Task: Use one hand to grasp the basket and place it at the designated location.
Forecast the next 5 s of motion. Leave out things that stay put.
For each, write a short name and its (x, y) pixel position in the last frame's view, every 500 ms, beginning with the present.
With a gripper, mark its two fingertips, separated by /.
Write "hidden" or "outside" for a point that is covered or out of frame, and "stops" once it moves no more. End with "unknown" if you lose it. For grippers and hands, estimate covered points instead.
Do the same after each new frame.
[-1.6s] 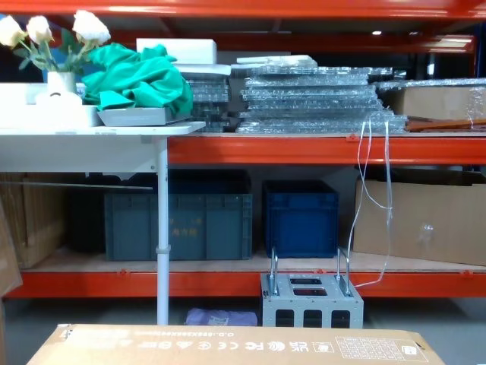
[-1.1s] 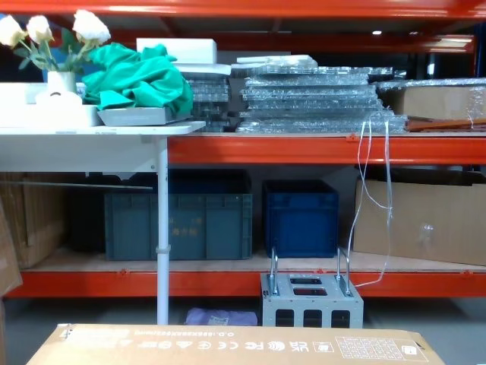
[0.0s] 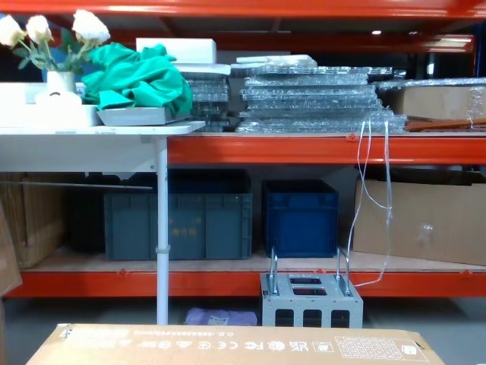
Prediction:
clear plastic basket with brown handle: hidden (478, 232) (460, 263) (431, 279) (411, 285) (393, 291) (366, 304) (353, 323) (348, 341) (349, 346) (350, 349)
black robot gripper: outside outside outside outside (480, 270)/(484, 274) (464, 277)/(469, 282) (426, 307)/(433, 312) (410, 354)/(417, 356) (404, 363)/(412, 363) stops

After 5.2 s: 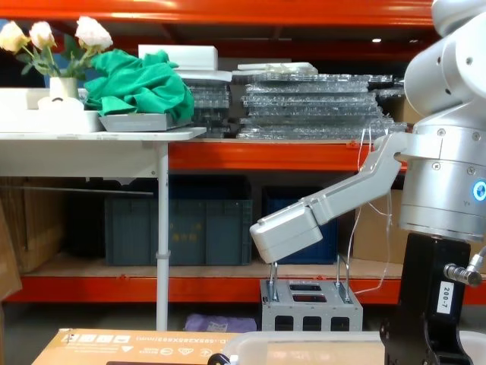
black robot gripper: (402, 363)/(412, 363) (396, 363)/(425, 363) (390, 363)/(439, 363) (386, 360)/(449, 363) (388, 347)/(452, 363) (389, 333)/(453, 363) (388, 314)/(446, 355) (386, 302)/(440, 350) (382, 320)/(438, 355) (378, 337)/(437, 361) (375, 353)/(435, 363)

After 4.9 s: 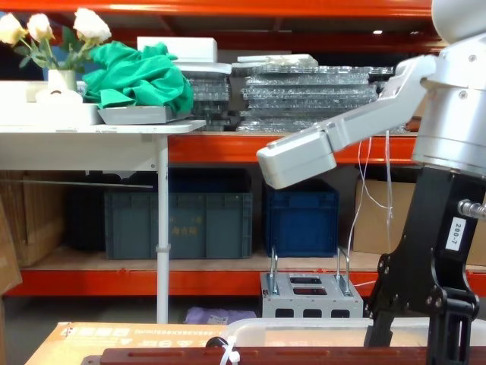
clear plastic basket with brown handle: (348, 343) (348, 343) (348, 343) (348, 343) (348, 342) (349, 339) (356, 328) (374, 314) (403, 301) (436, 290) (465, 283)
black robot gripper: (375, 351)/(435, 363) (377, 361)/(436, 363) (379, 363)/(433, 363) (390, 363)/(424, 363) (399, 363)/(412, 363) (402, 363)/(416, 363) (410, 347)/(424, 357) (435, 322)/(447, 336) outside outside outside

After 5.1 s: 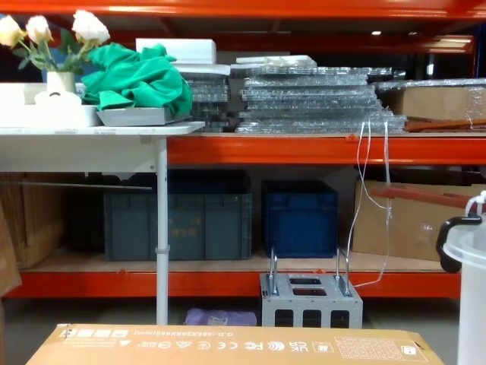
clear plastic basket with brown handle: (469, 283) (481, 245) hidden hidden hidden hidden hidden hidden hidden hidden hidden

